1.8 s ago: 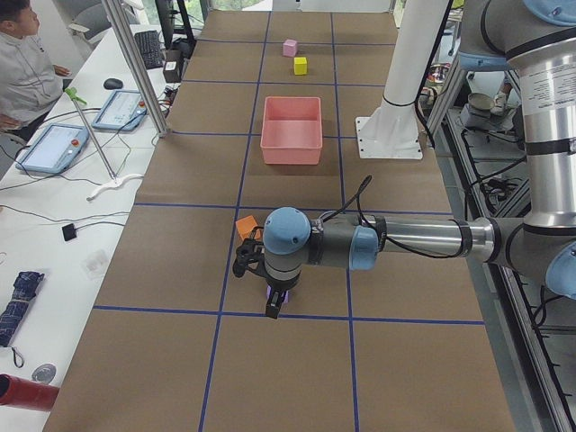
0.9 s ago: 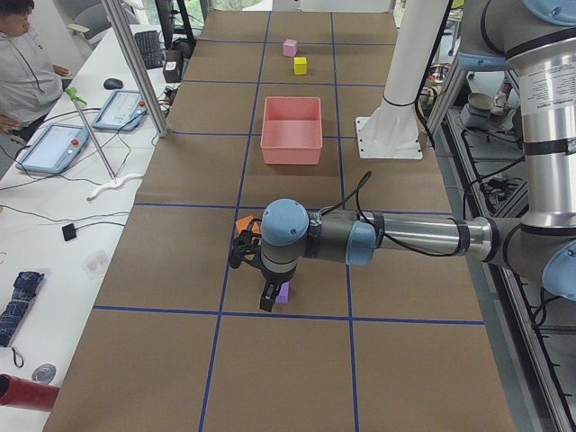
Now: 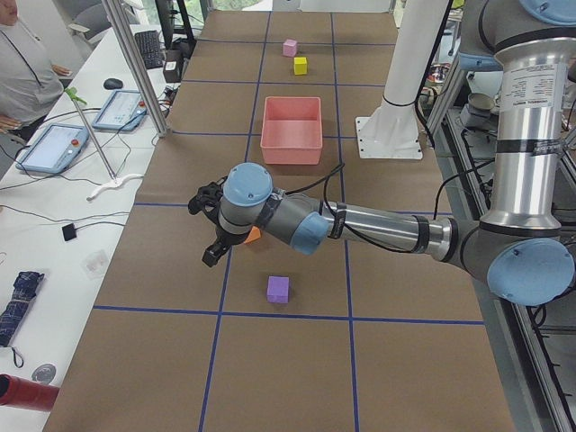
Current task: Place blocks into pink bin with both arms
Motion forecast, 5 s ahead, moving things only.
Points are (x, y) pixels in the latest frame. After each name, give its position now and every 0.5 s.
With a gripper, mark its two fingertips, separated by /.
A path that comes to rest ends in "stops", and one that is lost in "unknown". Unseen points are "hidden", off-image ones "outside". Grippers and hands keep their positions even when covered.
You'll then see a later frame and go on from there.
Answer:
orange block: (248, 229) (248, 229) (248, 229) (248, 229) (248, 229) (248, 229) (251, 230) (249, 208) (247, 186) (267, 147) (282, 125)
robot's left gripper: (214, 261)/(237, 238) (221, 233)/(244, 216) (226, 222)/(247, 207) (226, 227)/(246, 214) (232, 228)/(252, 215) (235, 230)/(255, 218) (241, 233)/(261, 221) (243, 232)/(257, 224) (239, 192)/(250, 182) (257, 141)/(263, 129) (281, 129)/(286, 117)
robot's right gripper: (288, 1)/outside (287, 2)/outside (288, 2)/outside (288, 2)/outside (287, 2)/outside (287, 2)/outside (287, 2)/outside (287, 2)/outside (287, 2)/outside (283, 8)/(281, 2) (280, 18)/(280, 12)

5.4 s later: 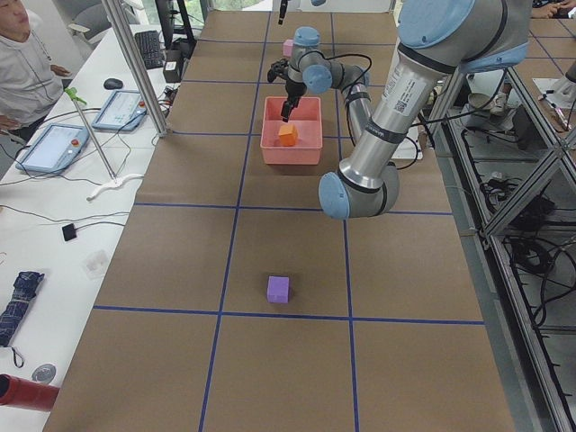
pink block: (290, 48) (290, 48) (290, 48) (290, 48) (290, 48) (288, 48) (277, 51) (273, 58) (277, 70) (280, 83) (281, 95)
robot's left gripper: (285, 122)/(294, 109) (283, 124)/(294, 111) (283, 124)/(294, 111) (283, 124)/(294, 111) (283, 124)/(294, 112) (277, 127)/(288, 115) (257, 152)/(273, 140) (253, 195)/(272, 182) (255, 230)/(275, 216) (250, 252)/(272, 236) (254, 271)/(274, 253)
robot's right gripper: (280, 25)/(282, 18) (282, 33)/(285, 25) (284, 41)/(288, 34) (286, 46)/(290, 39) (287, 51)/(291, 43) (286, 52)/(288, 47) (277, 55)/(279, 51) (267, 54)/(269, 50) (270, 69)/(271, 64) (282, 93)/(282, 85) (286, 100)/(286, 88)

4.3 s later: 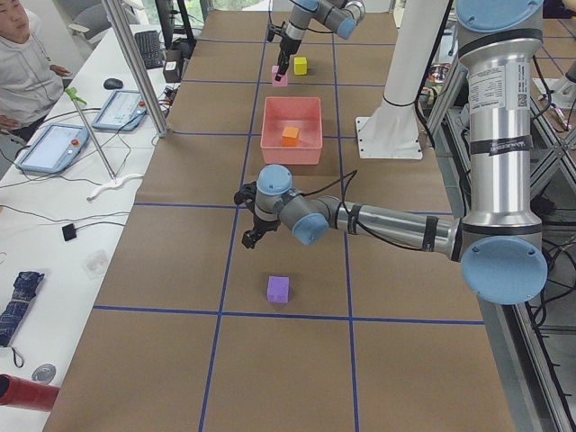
purple block: (278, 289) (278, 289) (278, 289) (278, 289) (278, 290) (278, 291) (278, 291) (273, 254) (266, 203) (263, 156) (275, 123)
pink block: (279, 77) (280, 89) (282, 102) (283, 114) (284, 116) (284, 116) (284, 116) hidden hidden hidden (284, 116)
robot's left gripper: (252, 245)/(273, 230) (250, 257)/(271, 241) (266, 290)/(282, 267) (279, 304)/(283, 275) (269, 298)/(272, 270) (270, 298)/(276, 273) (273, 301)/(279, 278) (274, 295)/(279, 279) (260, 228)/(264, 214) (263, 154)/(266, 142) (274, 124)/(276, 113)
robot's right gripper: (277, 81)/(277, 74) (285, 99)/(286, 88) (284, 97)/(284, 85) (275, 82)/(276, 72) (272, 75)/(272, 65) (271, 68)/(270, 58) (270, 65)/(268, 54) (266, 51)/(263, 41) (268, 43)/(264, 33) (274, 48)/(270, 38) (274, 52)/(270, 43)

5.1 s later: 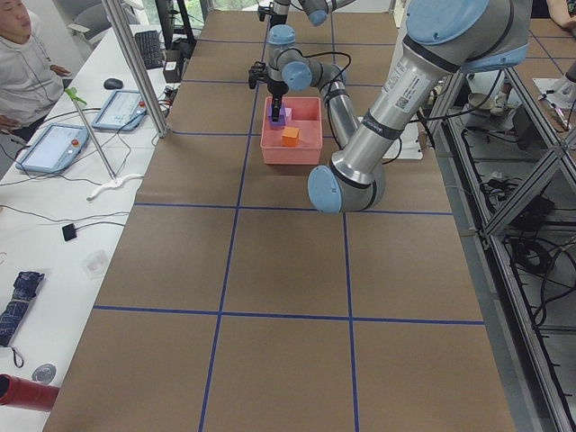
purple block: (277, 115) (279, 129) (282, 143) (282, 143) (282, 143) (282, 143) hidden hidden hidden hidden hidden
yellow block: hidden hidden hidden hidden hidden hidden hidden hidden (282, 70) (299, 93) (299, 106)
robot's left gripper: (275, 122)/(277, 110) (272, 119)/(277, 102) (273, 120)/(278, 104) (273, 120)/(278, 105) (273, 121)/(279, 105) (273, 121)/(279, 106) (260, 141)/(270, 126) (244, 179)/(260, 164) (241, 218)/(255, 199) (240, 228)/(254, 207) (241, 232)/(254, 210)
robot's right gripper: (274, 53)/(271, 44) (282, 57)/(280, 49) (290, 64)/(289, 55) (299, 65)/(297, 56) (302, 67)/(299, 58) (301, 69)/(300, 62) (293, 66)/(292, 61) (276, 64)/(276, 59) (281, 73)/(283, 68) (298, 91)/(300, 82) (294, 86)/(296, 75)

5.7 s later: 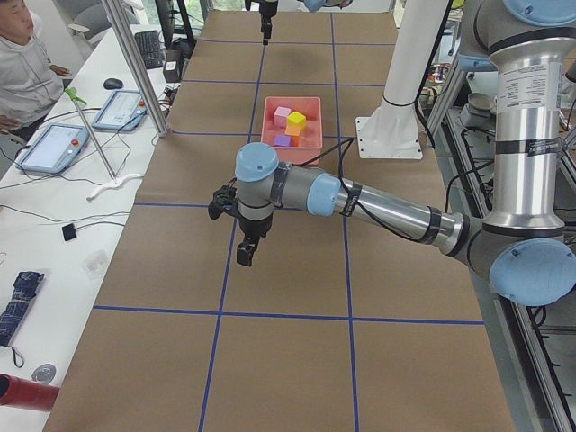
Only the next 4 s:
robot's left gripper: (247, 265)/(262, 239) (257, 302)/(271, 272) (267, 314)/(279, 283) stops
robot's right gripper: (265, 45)/(263, 33) (261, 17)/(256, 7) (278, 7)/outside (289, 8)/outside (296, 3)/outside stops

